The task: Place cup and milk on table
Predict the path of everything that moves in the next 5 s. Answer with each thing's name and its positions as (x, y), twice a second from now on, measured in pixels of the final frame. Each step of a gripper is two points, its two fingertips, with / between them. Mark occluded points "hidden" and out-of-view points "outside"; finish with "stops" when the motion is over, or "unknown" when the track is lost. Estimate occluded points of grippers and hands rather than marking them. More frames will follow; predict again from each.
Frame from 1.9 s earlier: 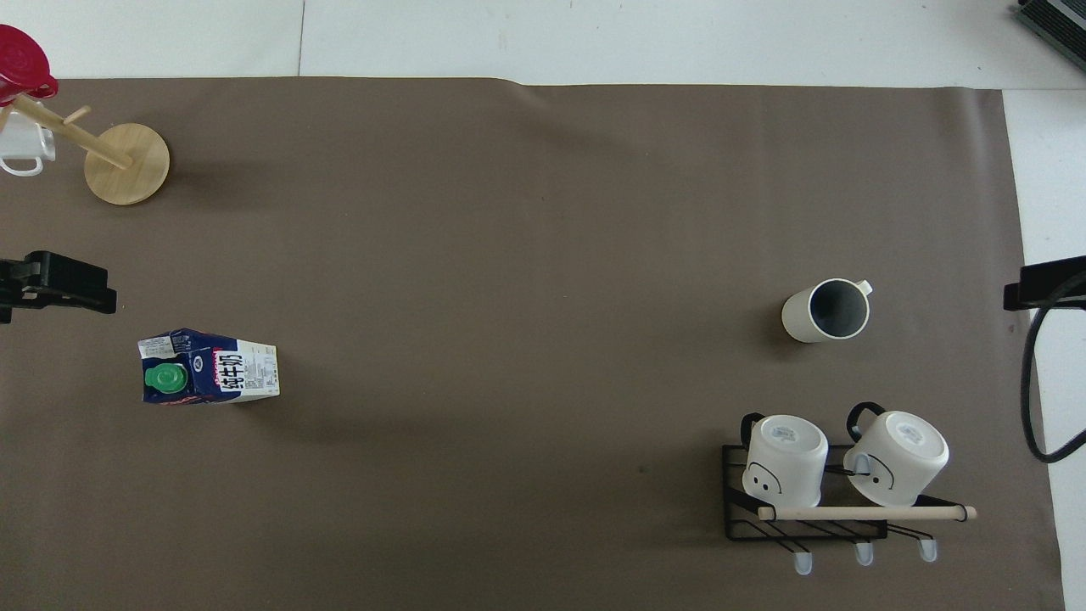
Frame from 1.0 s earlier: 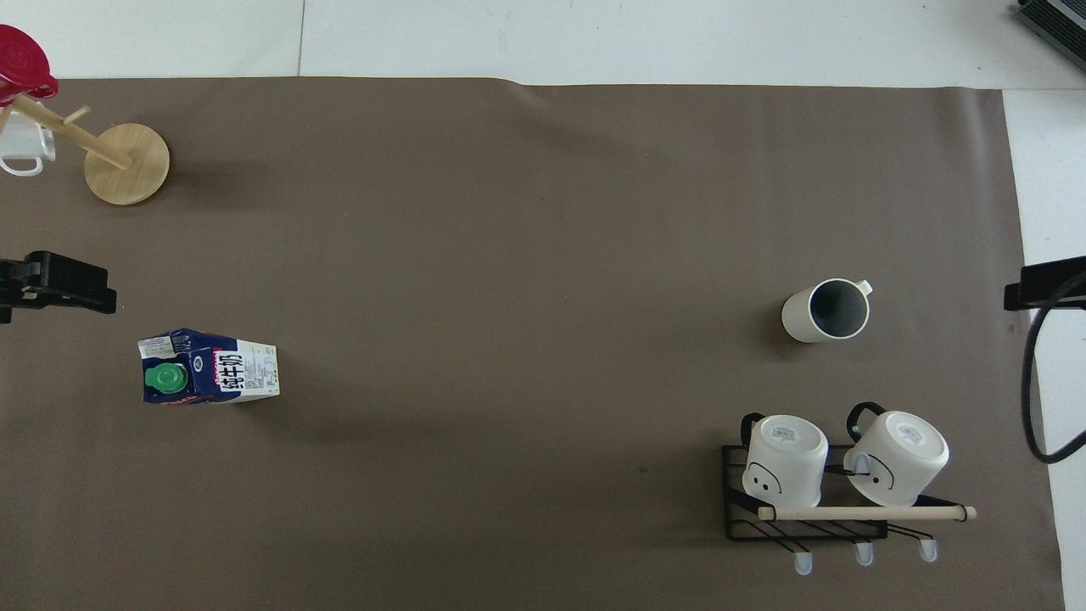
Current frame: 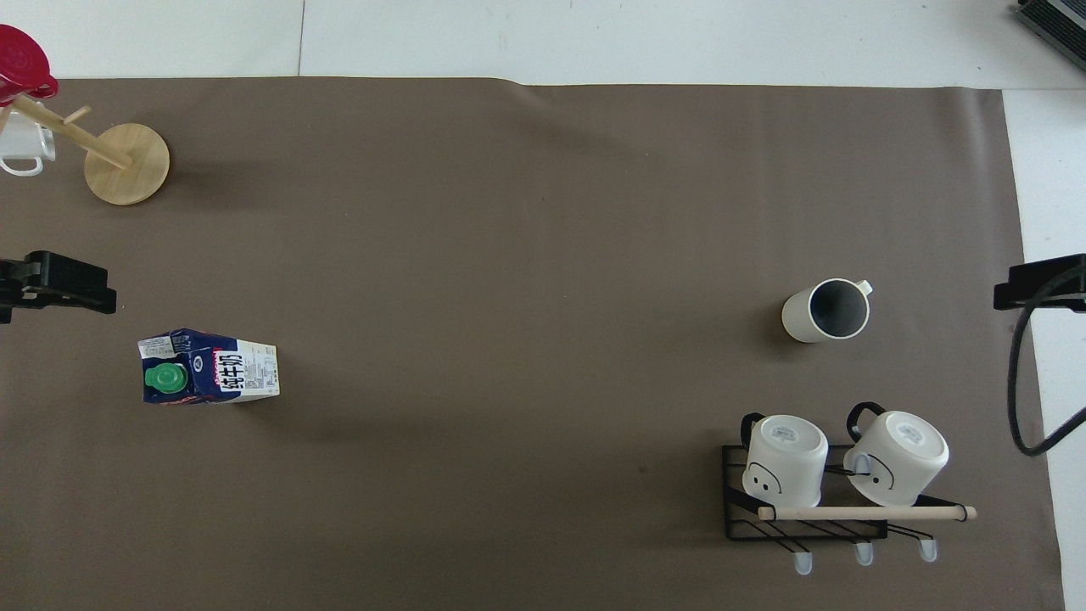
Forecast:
white cup with dark interior: (828, 311) (828, 311) (828, 311) (828, 311) (828, 311) (828, 311) (828, 311) (828, 310) (822, 297) (797, 291) hidden
robot's left gripper: (103, 300)/(3, 310) (103, 300)/(3, 310) (103, 300)/(3, 310) (102, 300)/(3, 310) (102, 300)/(3, 310) (101, 302)/(1, 312) (102, 303)/(3, 312) (105, 308)/(6, 317) (108, 321)/(10, 331) (121, 330)/(25, 339) (132, 344)/(40, 353)
robot's right gripper: outside/(1007, 295) (1077, 296)/(981, 283) (1043, 289)/(950, 278) (931, 262)/(848, 253) (840, 286)/(774, 278) (834, 303)/(771, 299) (823, 310)/(770, 309) (803, 299)/(798, 299) (807, 276)/(804, 276) (723, 290)/(720, 289) (627, 330)/(624, 329)

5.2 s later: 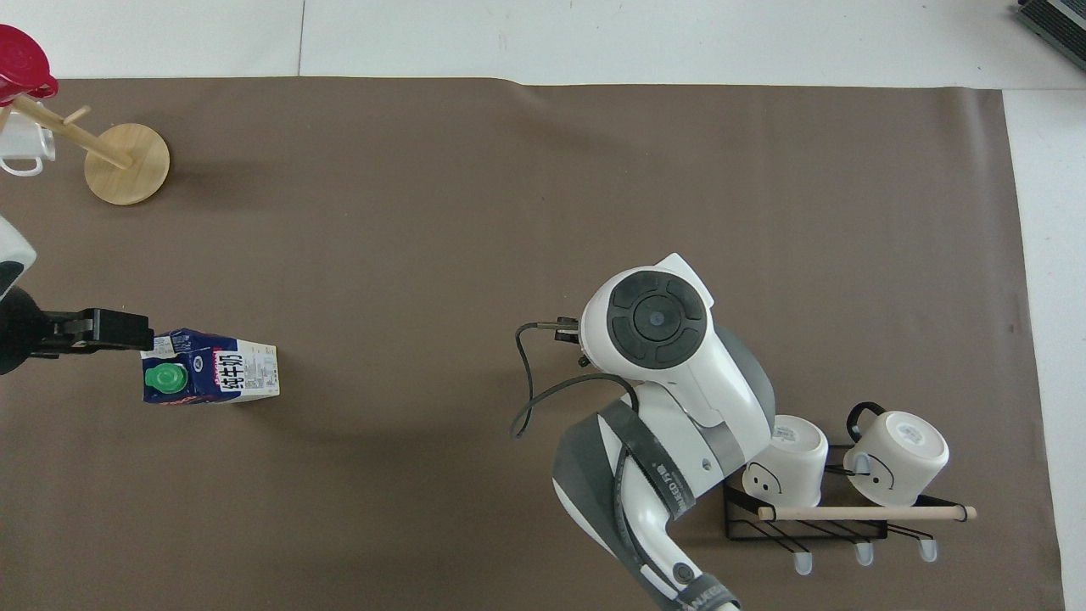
blue milk carton: (209, 367) (209, 367) (209, 367) (209, 367) (209, 367) (209, 367) (209, 367) (211, 366) (236, 361) (279, 353) (350, 350)
robot's left gripper: (140, 338)/(50, 347) (169, 341)/(84, 348) (189, 350)/(108, 357) (206, 358)/(129, 364) (220, 361)/(145, 365) (219, 359)/(144, 363) (212, 359)/(154, 363) (205, 361)/(166, 363) (200, 352)/(165, 353) (263, 346)/(230, 349) (348, 344)/(314, 349)
robot's right gripper: (609, 336)/(606, 336) (563, 347)/(560, 346) (551, 347)/(548, 346) (551, 347)/(548, 347) (561, 353)/(527, 349) (584, 330)/(518, 322) (678, 317)/(602, 309) (800, 291)/(720, 282) (910, 281)/(826, 268) (1001, 282)/(906, 266) (1050, 308)/(948, 292)

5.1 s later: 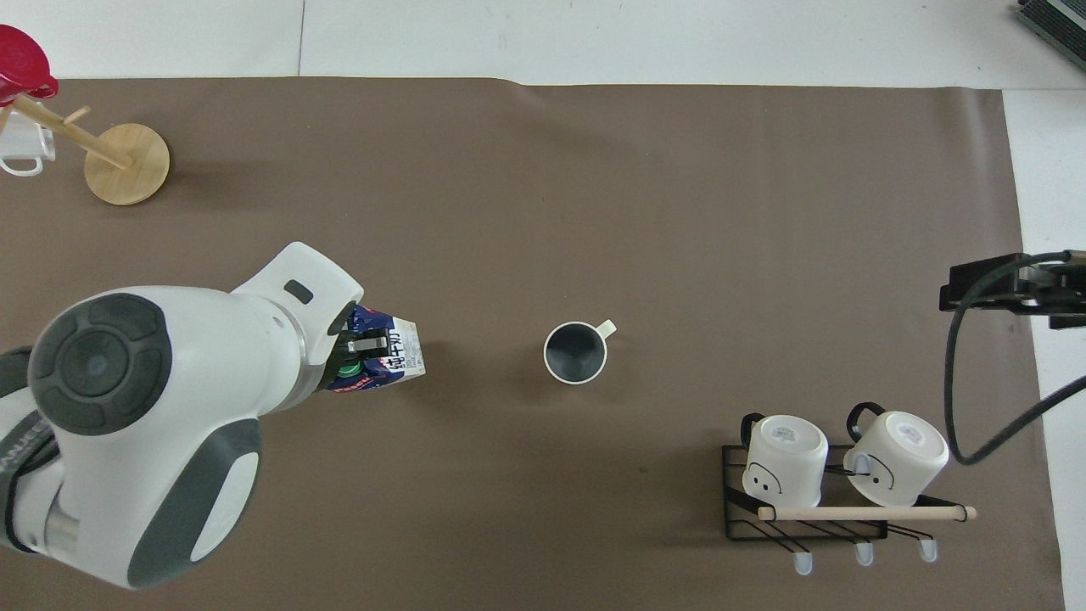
blue milk carton: (372, 350) (436, 347) (459, 342) stops
robot's left gripper: (372, 343)/(338, 349) (440, 336)/(408, 342) (464, 332)/(434, 338) (474, 330)/(423, 340) (482, 325)/(410, 338) (441, 301)/(363, 318) (338, 264)/(253, 273) (225, 247)/(134, 253) (179, 267)/(86, 273) (171, 286)/(76, 289) (155, 286)/(60, 291)
robot's right gripper: (1052, 314)/(949, 298) outside/(993, 302) outside/(987, 318) outside/(984, 326) outside/(984, 330) outside/(984, 331) outside/(983, 331) outside/(984, 331) outside/(984, 331) outside/(998, 336) outside/(998, 338)

